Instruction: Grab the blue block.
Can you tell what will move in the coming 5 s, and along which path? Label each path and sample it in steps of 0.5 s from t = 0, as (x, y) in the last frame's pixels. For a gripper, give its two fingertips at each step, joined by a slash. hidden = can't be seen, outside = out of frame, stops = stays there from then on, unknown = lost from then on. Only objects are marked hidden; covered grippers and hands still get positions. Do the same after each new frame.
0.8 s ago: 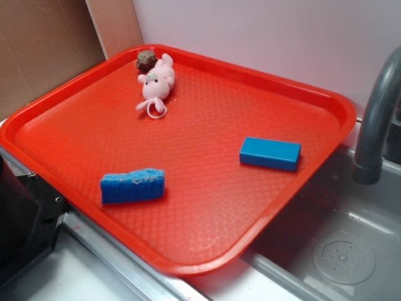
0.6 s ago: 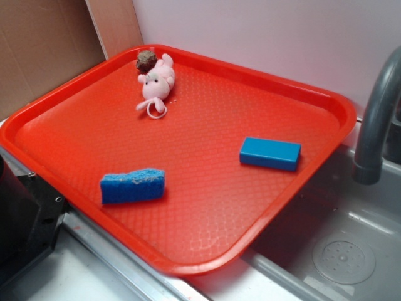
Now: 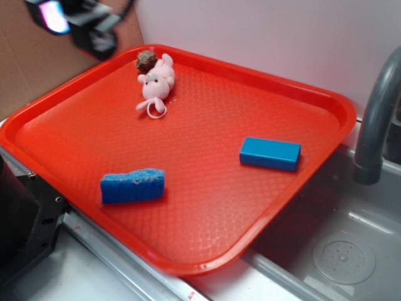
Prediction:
blue block: (270, 154) (270, 154) (270, 154) (270, 154) (270, 154) (270, 154) (270, 154) (269, 151) (248, 155) (228, 159) (224, 159)
robot's right gripper: (68, 34)/(103, 51) (145, 66)/(171, 101) (205, 78)/(200, 126) (184, 85)/(177, 129) (184, 84)/(176, 128) (200, 81)/(186, 124) (263, 98)/(256, 135) (305, 96)/(305, 125) (264, 86)/(258, 121) (237, 76)/(216, 115) (225, 112)/(187, 145)

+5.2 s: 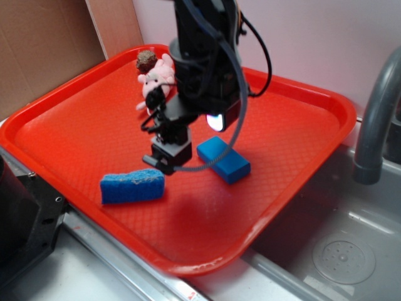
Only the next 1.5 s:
blue block: (224, 159) (231, 158) (218, 135) (158, 77)
robot's right gripper: (222, 123)/(184, 157) (241, 145)/(209, 176) (236, 142)/(221, 167) (163, 73)/(165, 90)

